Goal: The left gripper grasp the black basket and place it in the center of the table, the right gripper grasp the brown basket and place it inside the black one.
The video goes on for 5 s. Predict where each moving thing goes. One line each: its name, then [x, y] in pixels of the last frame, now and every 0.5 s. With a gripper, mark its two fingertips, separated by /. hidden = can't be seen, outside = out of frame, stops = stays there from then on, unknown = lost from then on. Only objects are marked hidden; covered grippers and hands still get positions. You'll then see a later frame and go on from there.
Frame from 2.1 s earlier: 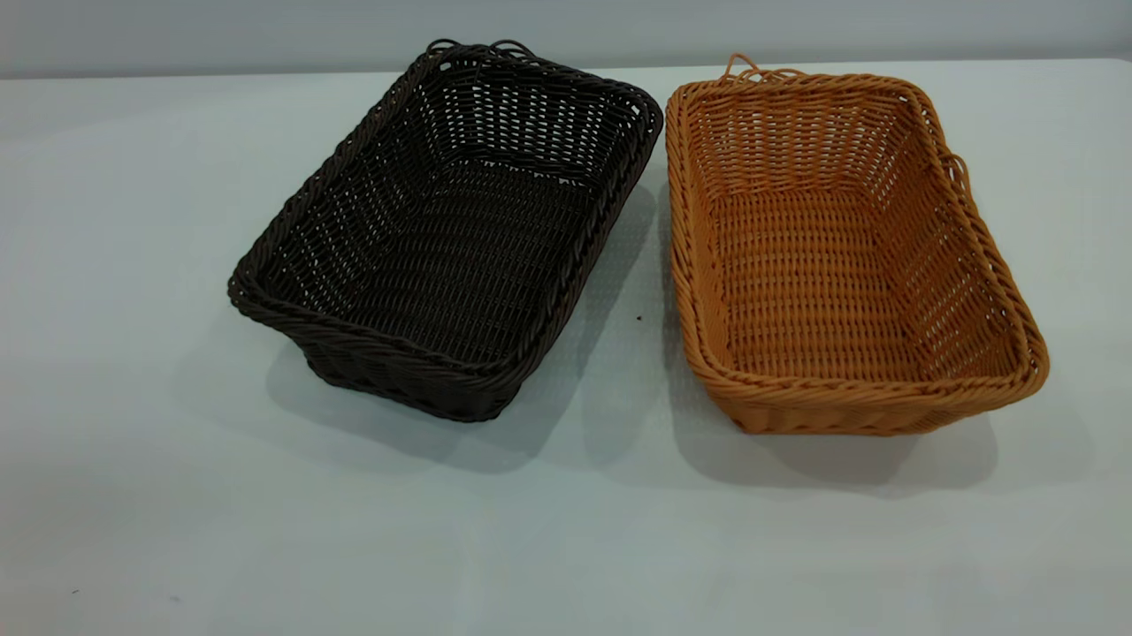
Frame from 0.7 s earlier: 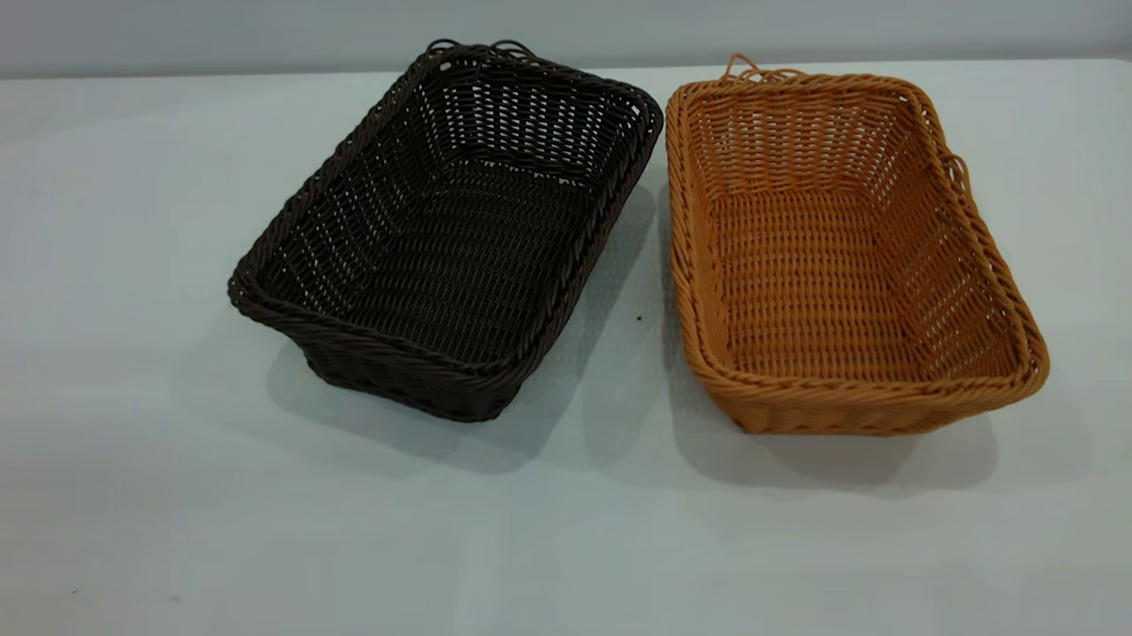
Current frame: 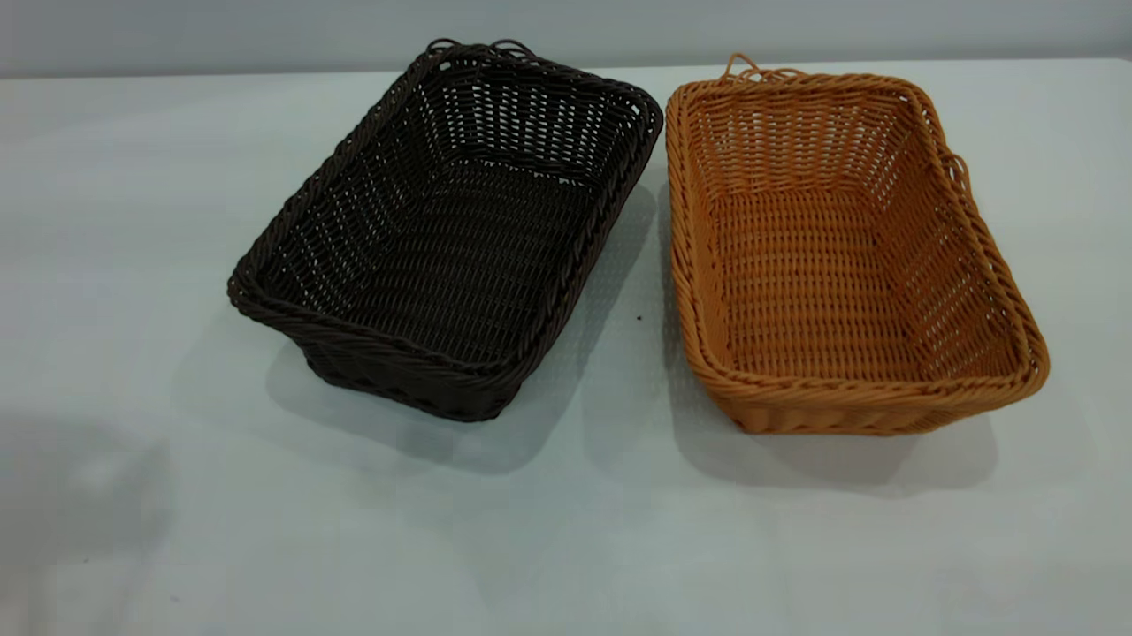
black wicker basket: [449, 233] [449, 233] [449, 233] [444, 211] [433, 160] [422, 109] [374, 92] [320, 80] [336, 108] [427, 180] [519, 251]
brown wicker basket: [842, 254] [842, 254] [842, 254] [843, 255] [847, 256] [850, 258] [842, 244] [833, 227] [846, 182] [884, 105] [922, 28]
robot's left gripper: outside outside [327, 51]/[383, 65] [393, 151]/[425, 162] [411, 21]/[418, 24] outside outside outside outside [309, 22]/[314, 27] [583, 100]/[584, 109]
robot's right gripper: outside outside outside outside [962, 295]/[1053, 367] [875, 320]/[937, 408] [863, 372]/[921, 454] [892, 337]/[935, 401] [897, 319]/[918, 347] [950, 142]/[956, 150] [1076, 5]/[1080, 13]

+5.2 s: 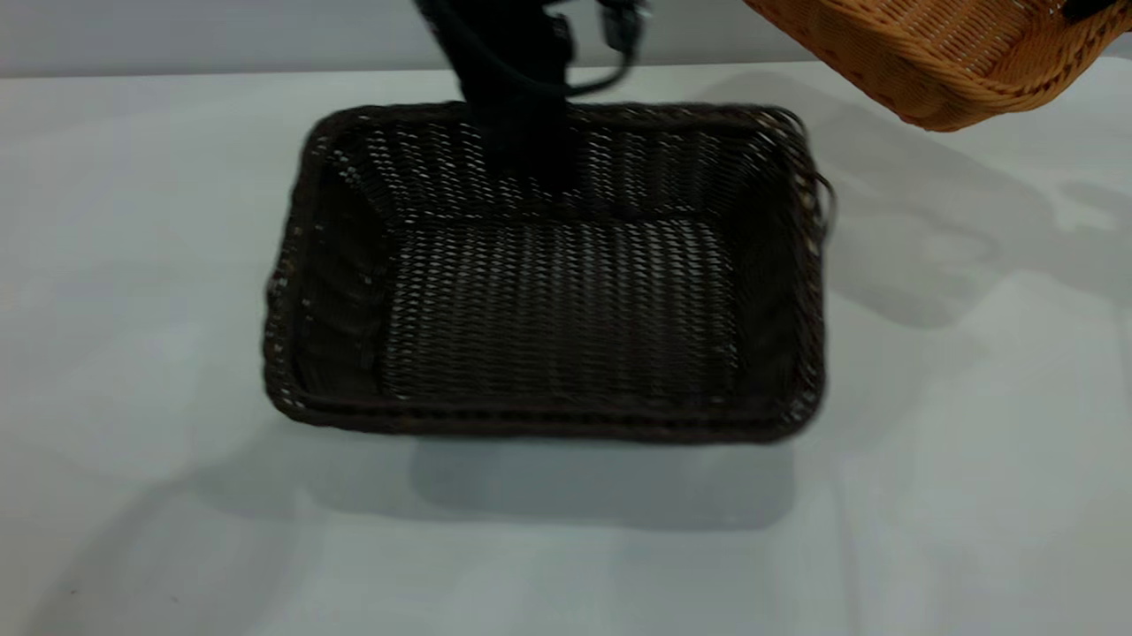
black wicker basket: [548, 274] [579, 295] [592, 304] stops
brown wicker basket: [934, 4] [929, 4] [844, 52] [695, 139] [594, 208] [593, 241] [592, 263] stops
robot's left gripper: [644, 123]/[645, 132] [679, 113]/[683, 174] outside outside outside outside outside outside outside outside outside
robot's right gripper: [1079, 5]/[1083, 13] [1073, 3]/[1077, 12] [1060, 3]/[1064, 12] [950, 105]/[957, 112] [815, 188]/[824, 192] [803, 228]/[822, 237] [791, 147]/[873, 172] outside outside outside outside

